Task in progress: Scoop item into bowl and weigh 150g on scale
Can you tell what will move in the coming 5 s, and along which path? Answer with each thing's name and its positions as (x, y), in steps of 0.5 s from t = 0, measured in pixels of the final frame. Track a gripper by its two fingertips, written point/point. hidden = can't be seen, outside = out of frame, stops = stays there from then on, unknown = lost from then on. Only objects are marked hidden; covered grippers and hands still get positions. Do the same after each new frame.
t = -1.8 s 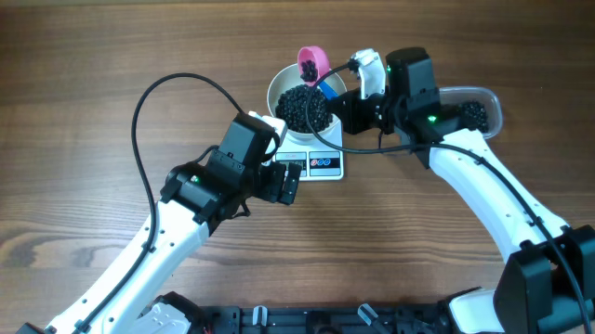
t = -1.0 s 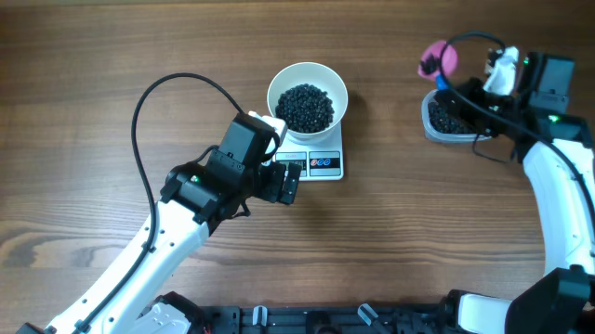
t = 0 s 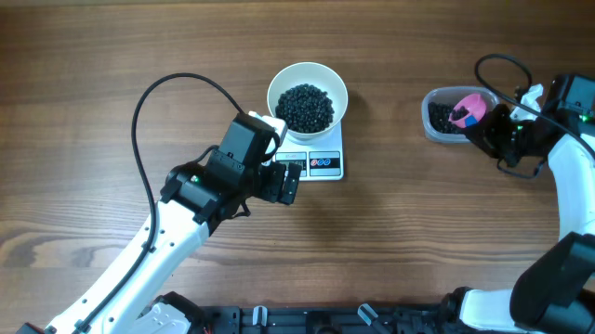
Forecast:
robot's right gripper: (466, 132)/(467, 133) (459, 134)/(479, 159) (481, 133)/(514, 169) (480, 210)/(526, 242) (480, 209)/(527, 240) (464, 177)/(521, 180) (432, 168)/(484, 163) (426, 173)/(478, 167) stops

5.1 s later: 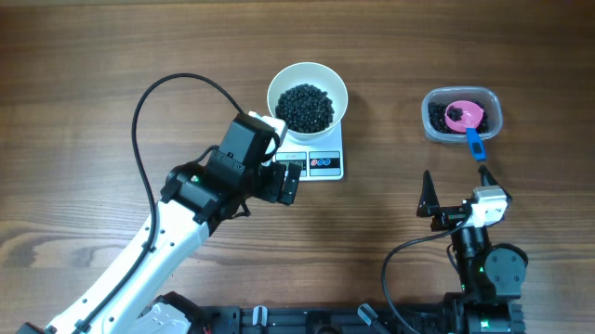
robot's left gripper: (251, 161)/(296, 176) (251, 161)/(296, 176) (251, 161)/(296, 176) (185, 150)/(237, 152) (154, 180)/(206, 177) (153, 187)/(203, 183) (148, 189)/(199, 185) (150, 189)/(200, 185) (151, 176)/(201, 174) (145, 172)/(194, 169) (154, 179)/(201, 175)

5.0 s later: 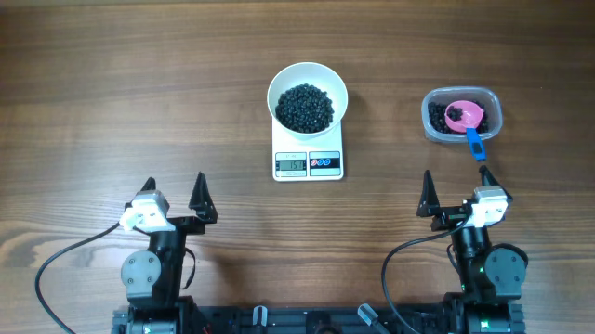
robot's left gripper: (154, 179)/(201, 175) (163, 178)/(209, 177) stops

